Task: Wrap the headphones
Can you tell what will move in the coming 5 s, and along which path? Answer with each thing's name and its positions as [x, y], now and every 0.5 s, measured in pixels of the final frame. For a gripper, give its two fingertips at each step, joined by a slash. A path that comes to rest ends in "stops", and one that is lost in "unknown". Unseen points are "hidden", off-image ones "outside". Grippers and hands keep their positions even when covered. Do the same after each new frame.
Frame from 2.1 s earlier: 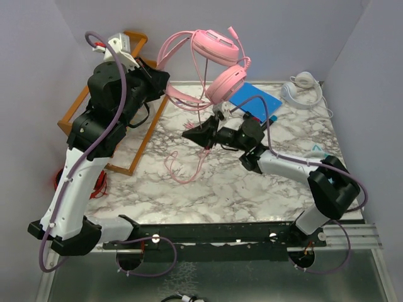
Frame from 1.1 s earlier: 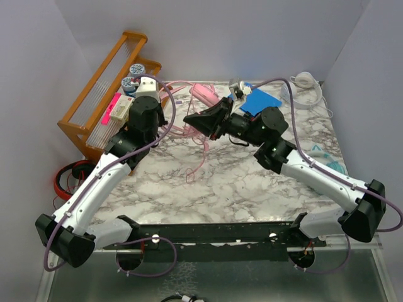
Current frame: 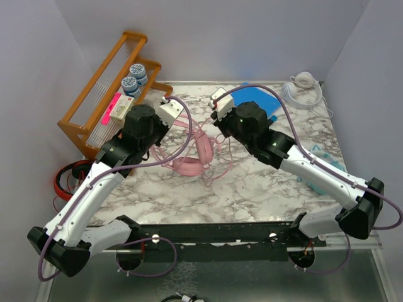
pink headphones with cable: [191, 151] [201, 145] [218, 131] [232, 108] [234, 97] [216, 79] [206, 84] [194, 100] [186, 101] [190, 93] [194, 88]
robot's left gripper: [161, 124]/[161, 125] [165, 122]/[166, 122] [184, 112]/[185, 112] [196, 94]/[197, 94] [198, 86]/[199, 86] [184, 79]/[185, 78] [173, 96]/[174, 95] [156, 101]/[157, 101] [136, 104]/[137, 104] [137, 102]/[138, 102] [154, 84]/[155, 84]
robot's right gripper: [215, 116]/[218, 114] [230, 116]/[233, 114] [222, 126]/[225, 124] [217, 128]/[225, 118] [211, 122]/[213, 118] [206, 152]/[206, 152] [202, 157]/[201, 154] [192, 129]/[192, 126] [196, 129]/[197, 125] [207, 125]/[210, 120] [218, 139]/[226, 131]

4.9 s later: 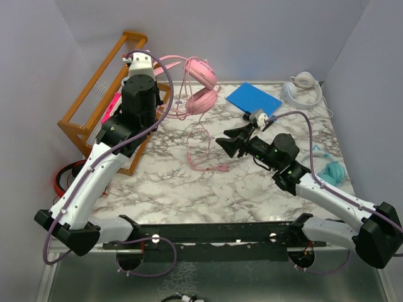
pink headphones with cable: [192, 87] [202, 95] [202, 97] [196, 98] [198, 102] [215, 111] [220, 115] [223, 116] [218, 111] [215, 105] [209, 110]
robot's left gripper: [147, 85]/[149, 85] [172, 95]/[173, 95] [172, 112]/[173, 112] [164, 116]/[165, 116] [161, 107]/[162, 107] [176, 112]/[176, 112] [188, 122]/[189, 122] [187, 121]/[188, 121] [178, 114]/[179, 114] [177, 111]/[178, 111] [169, 114]/[170, 113]
robot's right gripper: [216, 139]/[223, 132] [217, 137]/[230, 127] [219, 139]/[233, 130] [221, 138]/[234, 130] [225, 136]/[241, 129] [213, 137]/[226, 127] [203, 126]/[214, 112] [195, 116]/[203, 103] [209, 131]/[209, 131] [213, 142]/[213, 142] [198, 167]/[198, 166]

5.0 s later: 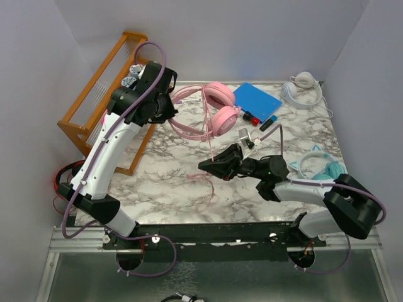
pink headphones with cable: [209, 110] [203, 117] [196, 112] [203, 125] [200, 144] [204, 132] [207, 112] [209, 91] [211, 72] [203, 64] [195, 57]
robot's left gripper: [169, 114]/[170, 113] [167, 124]/[168, 124] [159, 116]/[160, 115] [166, 115]/[167, 115] [171, 123]/[172, 123] [174, 117]/[175, 117] [168, 95]/[169, 95] [166, 86]/[167, 86] [166, 65]/[167, 65] [140, 55]/[141, 54] [141, 55]/[142, 55]
robot's right gripper: [198, 166]/[198, 165] [192, 154]/[192, 151] [197, 127]/[197, 125] [206, 120]/[207, 119] [216, 124]/[217, 123] [223, 151]/[228, 147] [216, 167]/[229, 156] [215, 161]/[229, 152] [224, 156]/[242, 150] [236, 157]/[241, 157] [217, 149]/[231, 142]

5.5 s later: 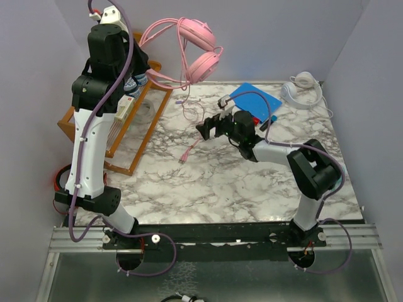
pink headphones with cable: [188, 51] [184, 49] [168, 43] [118, 35] [92, 36] [102, 35] [162, 38] [222, 62] [227, 72] [228, 77] [224, 86]
robot's left gripper: [143, 56]/[144, 55] [144, 56]/[146, 56] [138, 56]/[138, 55] [88, 67]/[88, 66] [66, 73]/[66, 72] [77, 70]/[77, 69] [131, 58]/[132, 58] [187, 78]/[188, 77] [188, 85]/[188, 85] [187, 85]/[188, 85] [186, 90]/[186, 90]
robot's right gripper: [196, 127]/[212, 117] [194, 107]/[199, 104] [208, 123]/[208, 123] [255, 125]/[256, 125] [304, 153]/[304, 153] [272, 133]/[293, 142] [233, 136]/[251, 127] [214, 128]/[228, 114] [206, 112]/[218, 98] [208, 118]/[209, 115] [211, 142]/[211, 142]

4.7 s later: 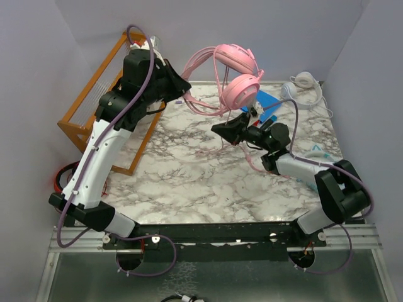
pink headphones with cable: [228, 78] [221, 89] [212, 97] [203, 105] [193, 103] [190, 102] [189, 100] [188, 98] [190, 91] [192, 84] [193, 82]
robot's left gripper: [188, 85]/[189, 85] [187, 94]/[188, 94] [179, 102]/[180, 102] [166, 108]/[167, 108] [152, 102]/[153, 102] [150, 102]/[151, 102] [148, 101]/[149, 100] [154, 98]/[155, 97] [149, 95]/[150, 95] [148, 87]/[149, 87] [148, 88]/[149, 88]
robot's right gripper: [211, 127]/[211, 127] [209, 147]/[209, 146] [205, 153]/[204, 149] [203, 138]/[203, 134] [204, 135]/[205, 132] [206, 148]/[206, 147] [206, 158]/[206, 158] [199, 168]/[199, 168] [204, 161]/[215, 148] [197, 149]/[212, 138] [191, 140]/[195, 137]

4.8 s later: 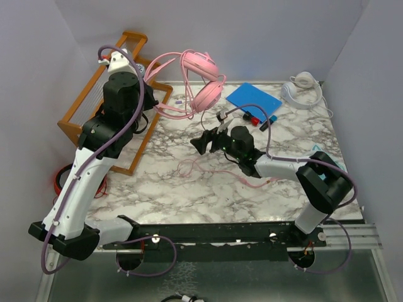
pink headphones with cable: [193, 82] [193, 82] [194, 81] [187, 94] [183, 113] [187, 124] [192, 134] [198, 142] [207, 144] [225, 133] [237, 114]
robot's left gripper: [148, 88]/[149, 88] [148, 88]/[149, 88] [159, 90]/[160, 89] [147, 102]/[148, 101] [143, 109]/[144, 109] [153, 114]/[154, 114] [158, 119]/[159, 119] [164, 124]/[165, 125] [177, 129]/[178, 129] [196, 116]/[197, 116] [201, 105]/[202, 105]
robot's right gripper: [191, 141]/[204, 134] [188, 148]/[188, 147] [180, 177]/[180, 177] [185, 173]/[185, 173] [200, 142]/[200, 142] [211, 128]/[212, 127] [215, 120]/[218, 119] [224, 111]/[228, 108] [227, 108]/[231, 106] [215, 124]/[217, 122] [208, 148]/[208, 146]

